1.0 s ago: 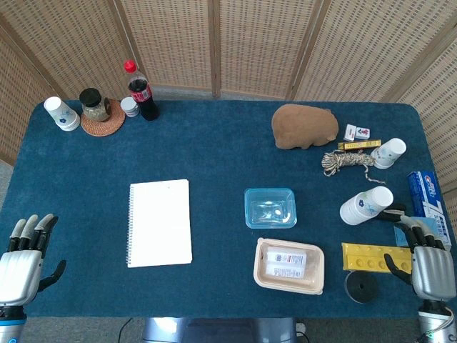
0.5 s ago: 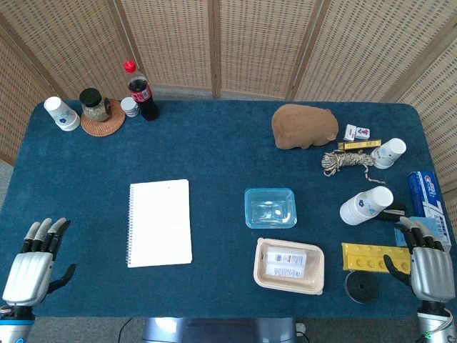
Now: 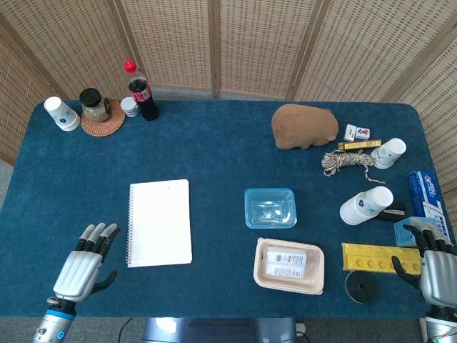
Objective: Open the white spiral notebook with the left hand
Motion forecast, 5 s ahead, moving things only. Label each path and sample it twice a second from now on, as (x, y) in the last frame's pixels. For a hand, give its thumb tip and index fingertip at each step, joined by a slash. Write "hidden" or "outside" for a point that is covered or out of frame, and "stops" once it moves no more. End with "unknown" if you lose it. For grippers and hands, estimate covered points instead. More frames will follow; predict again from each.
white spiral notebook: (159, 223) (159, 223) (159, 223) (159, 223) (159, 222) (156, 217) (150, 209) (142, 199) (119, 204) (115, 205) (115, 205)
left robot hand: (116, 272)/(119, 229) (149, 273)/(159, 232) (172, 269)/(182, 229) (181, 265)/(191, 228) (181, 262)/(191, 226) (178, 256)/(185, 217) (171, 245)/(171, 206) (132, 229)/(110, 193) (58, 240)/(19, 226) (28, 253)/(1, 224) (44, 261)/(18, 223)
right robot hand: (393, 257)/(404, 226) (408, 262)/(421, 231) (422, 266)/(438, 236) (426, 268)/(444, 239) (429, 271)/(448, 241) (433, 273)/(453, 243) (435, 273)/(455, 243) (438, 271)/(456, 240) (430, 261)/(451, 231) (417, 256)/(434, 225) (407, 256)/(421, 225)

